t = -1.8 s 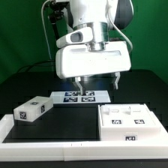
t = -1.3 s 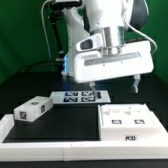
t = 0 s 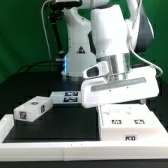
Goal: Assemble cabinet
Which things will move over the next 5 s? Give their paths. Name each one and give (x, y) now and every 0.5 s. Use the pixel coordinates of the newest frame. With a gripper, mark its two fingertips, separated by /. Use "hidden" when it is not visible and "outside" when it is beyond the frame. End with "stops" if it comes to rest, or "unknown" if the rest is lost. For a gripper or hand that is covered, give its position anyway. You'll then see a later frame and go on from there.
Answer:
white two-door cabinet body: (128, 124) (128, 124) (122, 123) (120, 119) (120, 115) (120, 111) (121, 113) (123, 115) stops
gripper: (107, 122)/(137, 117) (105, 123)/(131, 119) (112, 122)/(120, 121) (111, 116)/(111, 116) (113, 90)/(113, 90) (115, 87)/(115, 87) (119, 78)/(119, 78) (129, 77)/(129, 77) (123, 78)/(134, 76) (77, 88)/(106, 84) (43, 91)/(73, 88)

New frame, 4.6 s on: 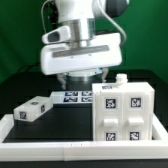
white rectangular cabinet top: (34, 108) (34, 108) (34, 108) (34, 108) (34, 108) (34, 108) (34, 108) (34, 108) (36, 103) (55, 89) (84, 74)
gripper: (68, 89)/(98, 85) (43, 91)/(74, 88) (38, 91)/(67, 89) (24, 93)/(51, 92) (23, 96)/(50, 94) (16, 100)/(42, 99) (16, 106)/(42, 106) (20, 109)/(45, 109) (23, 109)/(41, 109) (37, 91)/(58, 89) (78, 75)/(101, 72)

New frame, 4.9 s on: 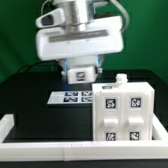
white two-door cabinet body: (123, 115) (123, 115) (123, 115) (126, 115) (127, 115) (128, 115) (128, 114) (128, 114) (130, 114) (132, 114) (132, 114)
white rectangular cabinet top: (82, 74) (92, 72) (102, 69) (113, 67) (120, 70) (128, 71) (128, 73) (128, 74) (128, 74) (129, 74) (131, 74)
gripper: (68, 77)/(90, 75) (86, 74)/(110, 72) (90, 71)/(116, 68) (99, 69)/(126, 65) (105, 73)/(134, 69) (113, 76)/(141, 72) (111, 78)/(139, 74) (113, 78)/(141, 74) (113, 78)/(141, 74) (116, 78)/(140, 75) (118, 77)/(135, 75)

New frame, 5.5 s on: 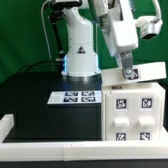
gripper: (125, 76)/(130, 76) (130, 75)/(124, 77) (131, 73)/(123, 76) (134, 59)/(127, 57) (125, 63)/(138, 56) (120, 65)/(148, 55) (116, 63)/(157, 52) (113, 64)/(152, 55) (126, 69)/(150, 63) (125, 79)/(144, 72) (125, 78)/(140, 73)

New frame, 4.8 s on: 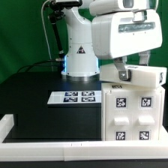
gripper: (126, 78)/(142, 73) (120, 78)/(139, 73) (116, 79)/(142, 75) (117, 80)/(144, 77) (120, 80)/(144, 77) (123, 80)/(139, 78) (130, 78)/(135, 79) (133, 78)/(132, 81) (135, 70)/(137, 69) (136, 63)/(139, 60) (124, 64)/(152, 56)

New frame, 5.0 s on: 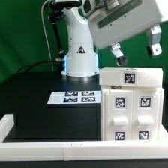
gripper: (124, 64)/(152, 56) (119, 67)/(157, 56) (115, 68)/(153, 59) (117, 69)/(147, 61) (123, 74)/(141, 67) (124, 77)/(135, 71) (122, 77)/(133, 72) (115, 77)/(138, 72) (117, 76)/(144, 73) (117, 76)/(145, 73) (122, 74)/(142, 73)

